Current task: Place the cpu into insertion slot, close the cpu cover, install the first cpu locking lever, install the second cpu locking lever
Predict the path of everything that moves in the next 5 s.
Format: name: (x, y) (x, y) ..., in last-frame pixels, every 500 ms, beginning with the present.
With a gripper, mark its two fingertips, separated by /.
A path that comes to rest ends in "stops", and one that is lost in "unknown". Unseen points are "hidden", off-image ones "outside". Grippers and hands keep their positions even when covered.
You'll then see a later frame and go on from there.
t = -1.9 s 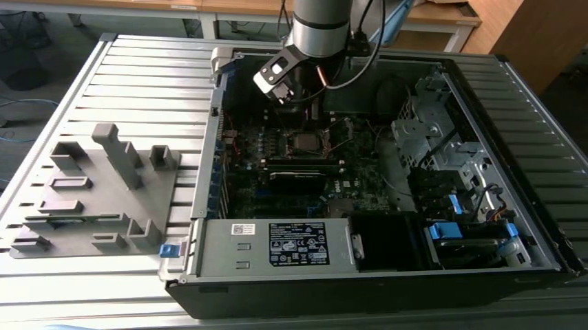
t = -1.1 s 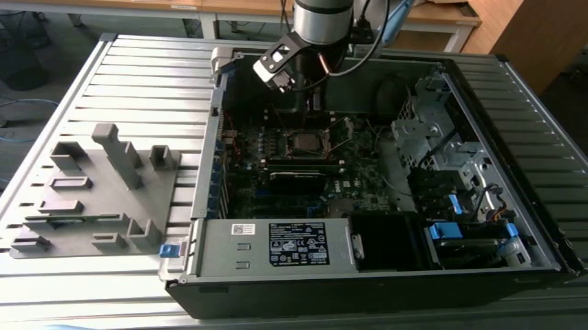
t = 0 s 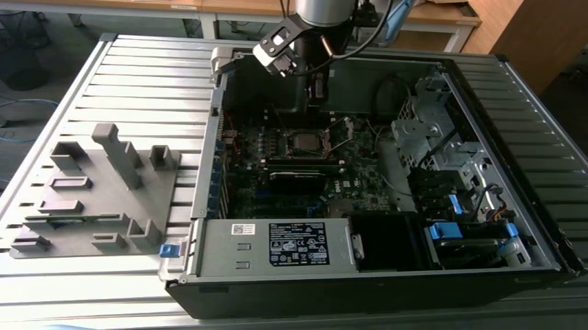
gripper: (314, 115)/(314, 115) (315, 114)/(314, 114) (315, 114)/(315, 113) (315, 114)/(315, 113) (315, 113)/(315, 113) (315, 113)/(315, 113) (315, 113)/(315, 113) (318, 113)/(318, 113) (324, 113)/(324, 113) (331, 113)/(331, 113) (339, 114)/(339, 114)

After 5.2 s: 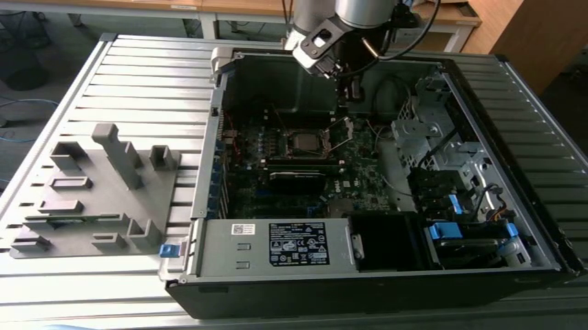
gripper: (341, 114)/(341, 114) (348, 114)/(348, 114) (356, 115)/(356, 115) (365, 116)/(364, 116) (367, 119)/(367, 118) (367, 122)/(367, 122) (366, 125)/(366, 125) (365, 129)/(365, 128) (365, 130)/(365, 130) stops

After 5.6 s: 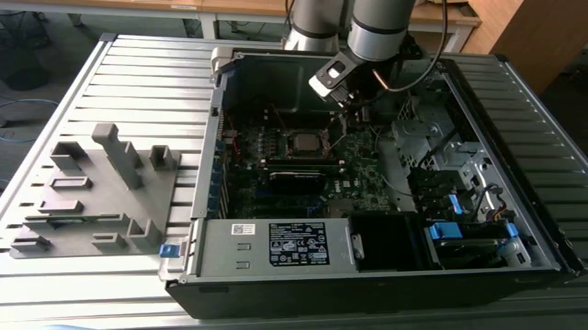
metal cpu socket cover: (335, 131) (327, 134) (318, 137) (309, 141) stops
gripper: (353, 131)/(353, 131) (344, 132)/(344, 131) (334, 132)/(334, 132) (325, 132)/(325, 132) (324, 132)/(324, 132) stops

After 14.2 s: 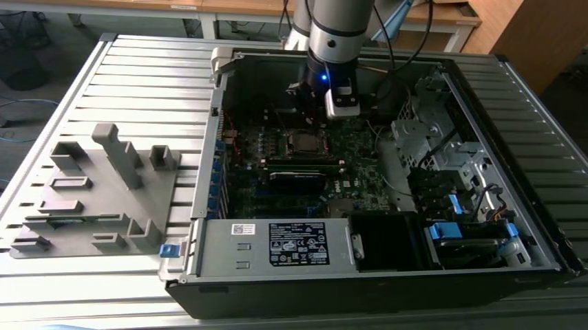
gripper: (318, 133)/(318, 133) (318, 133)/(317, 133) (317, 134)/(317, 134) (317, 134)/(317, 134) (317, 135)/(317, 135) (317, 137)/(317, 137) (314, 138)/(314, 138) (309, 138)/(308, 138) (303, 138)/(303, 138) (300, 139)/(299, 139) (297, 139)/(297, 139)

